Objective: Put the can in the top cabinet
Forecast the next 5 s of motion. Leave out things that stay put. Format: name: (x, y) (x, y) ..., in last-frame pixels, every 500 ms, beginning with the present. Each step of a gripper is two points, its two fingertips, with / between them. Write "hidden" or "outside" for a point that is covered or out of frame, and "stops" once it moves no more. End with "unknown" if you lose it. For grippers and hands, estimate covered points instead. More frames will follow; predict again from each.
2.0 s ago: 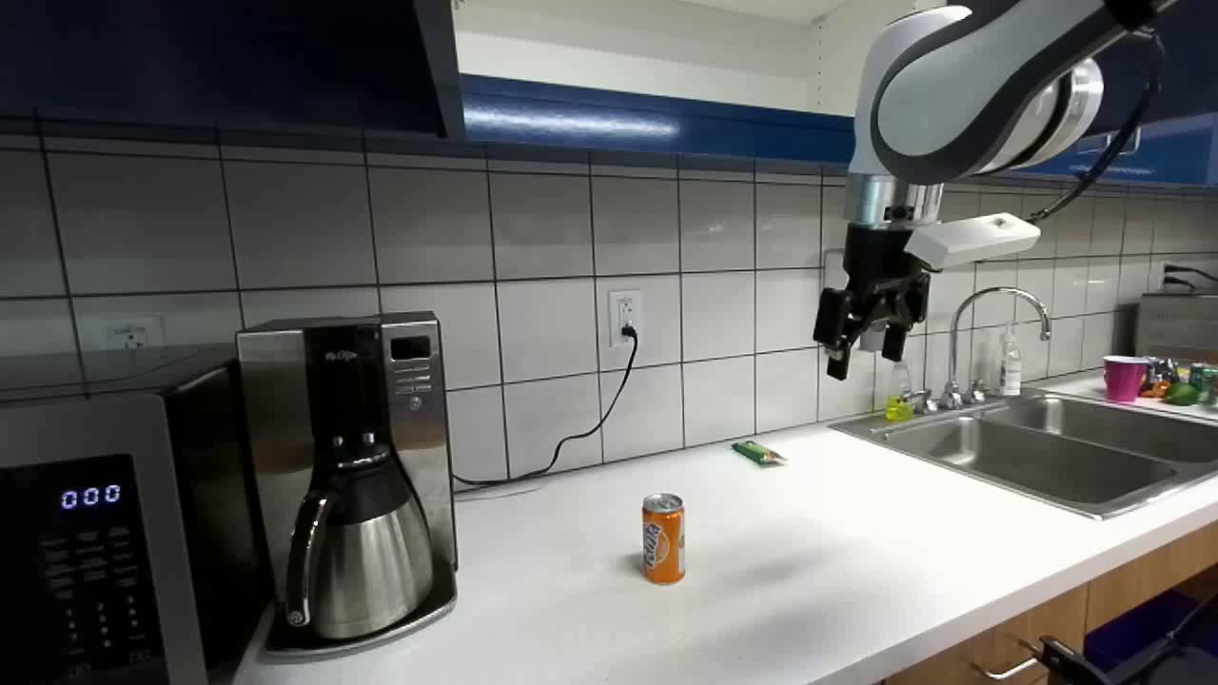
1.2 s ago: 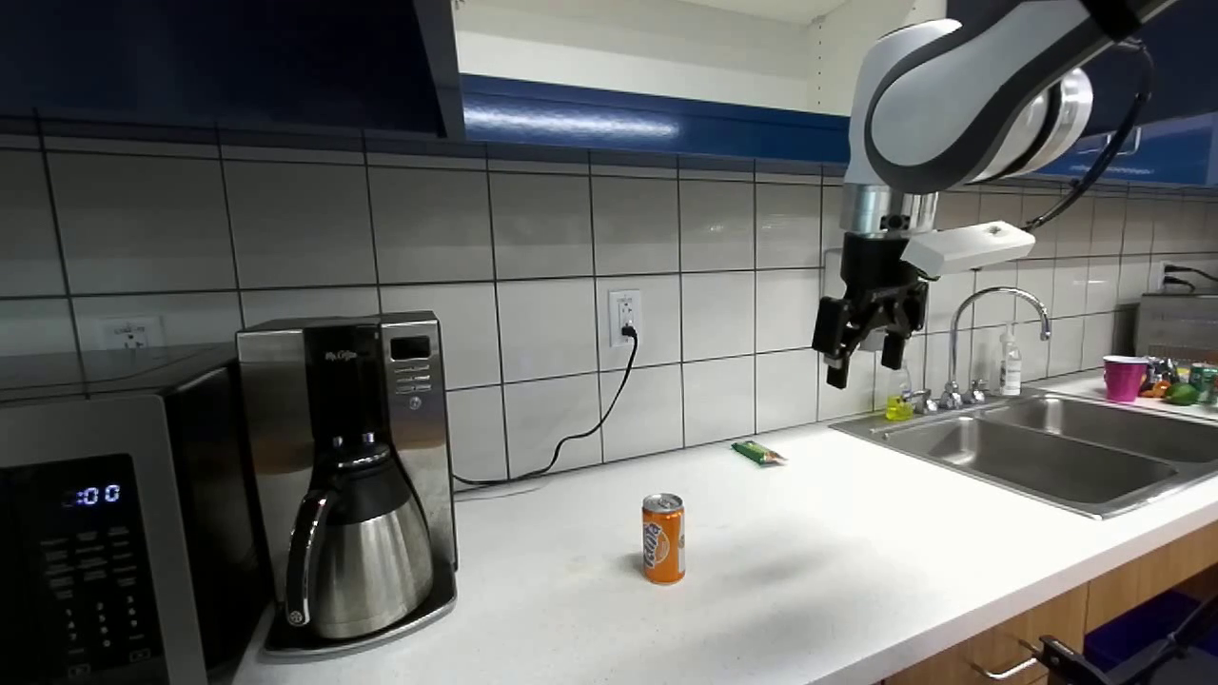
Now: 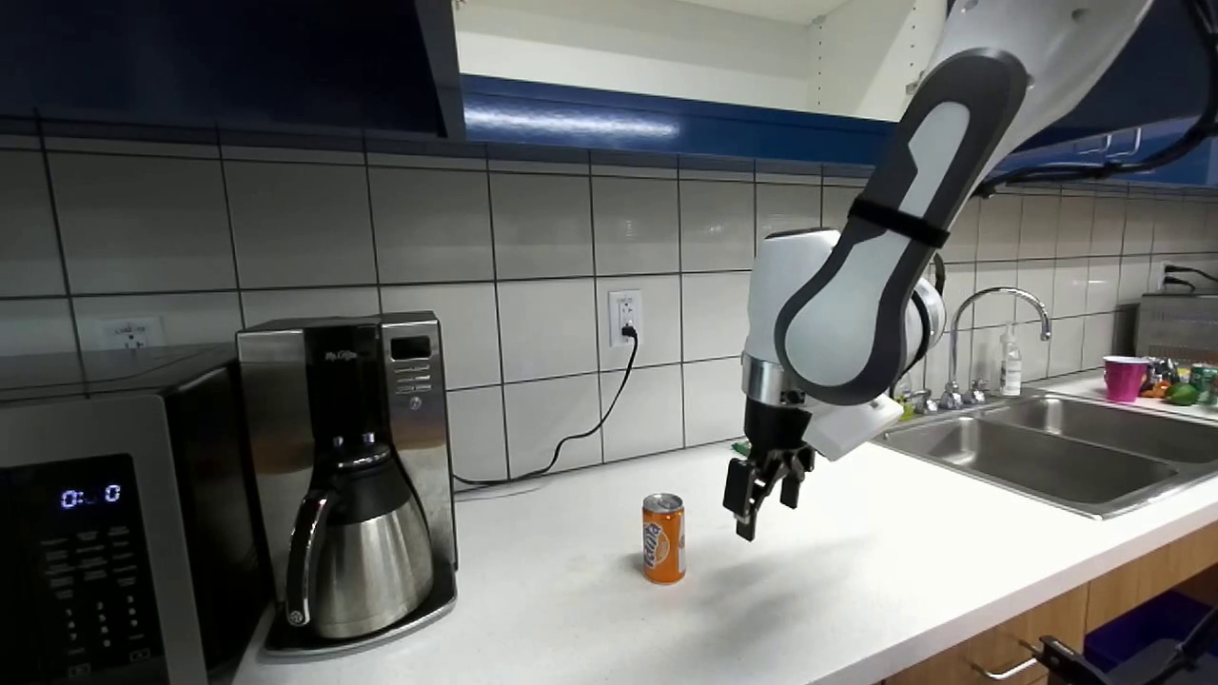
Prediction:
gripper: (784, 502)/(748, 533) (763, 538)/(727, 574) (733, 509)/(692, 542) (708, 530)/(663, 565) (699, 540)/(652, 573) (699, 541)/(651, 573) (695, 540)/(646, 572) (693, 536)/(643, 567) (683, 539)/(649, 560) (681, 538)/(647, 559) (694, 533)/(659, 552)

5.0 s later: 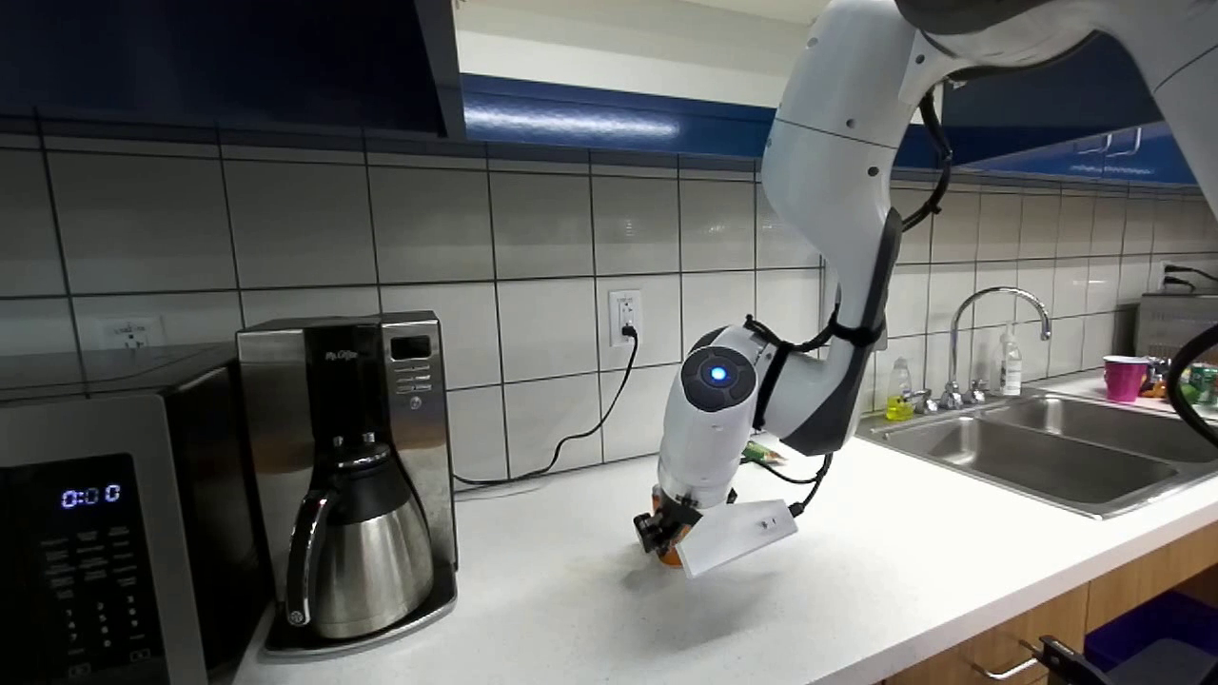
orange soda can: (672, 525) (675, 508) (670, 474) (660, 414) (667, 343) (687, 263) (692, 194) (687, 117) (675, 61) (666, 41) (657, 27)
gripper: (694, 533)/(659, 552) (699, 519)/(664, 537) (691, 483)/(655, 501) (680, 428)/(641, 443) (691, 356)/(649, 368) (712, 272)/(669, 283) (717, 204)/(672, 213) (711, 129)/(666, 136) (701, 70)/(655, 75) (689, 31)/(643, 35) (681, 27)/(637, 32)

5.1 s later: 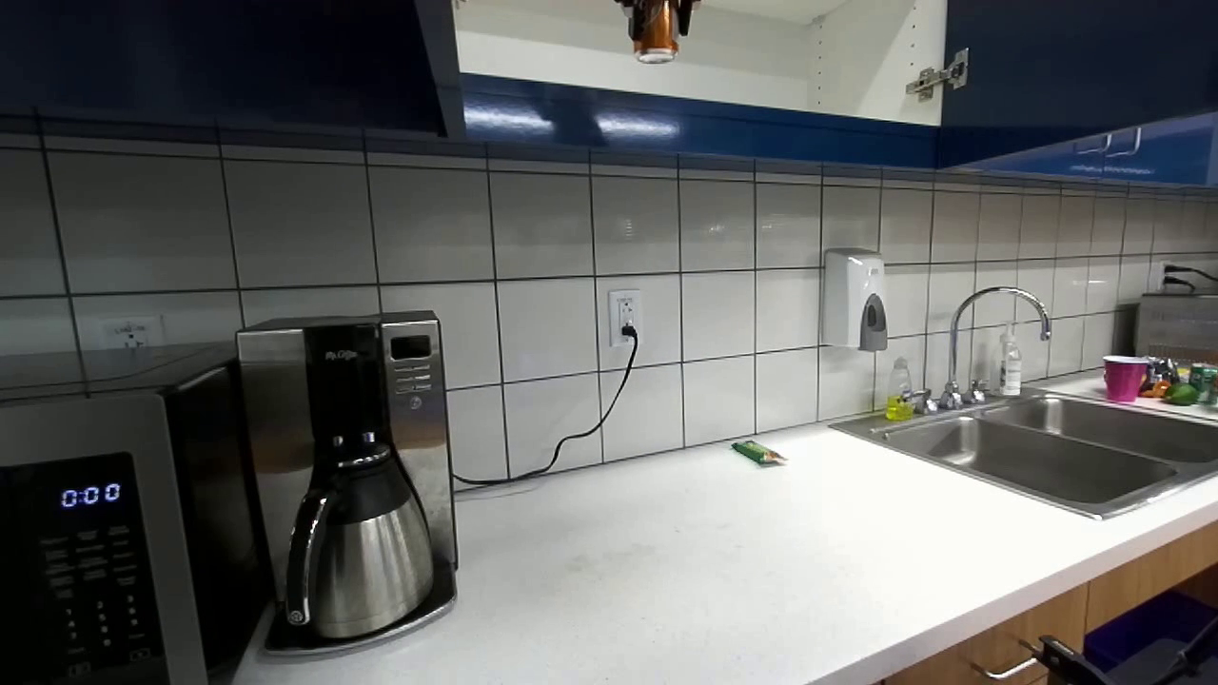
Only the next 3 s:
orange soda can: (655, 23) (645, 40) (636, 58) (630, 67) stops
gripper: (679, 31)/(636, 36) (670, 45)/(630, 52) (658, 67)/(619, 73) (651, 87)/(613, 93) (659, 82)/(603, 90) (663, 57)/(603, 61) (706, 36)/(637, 42)

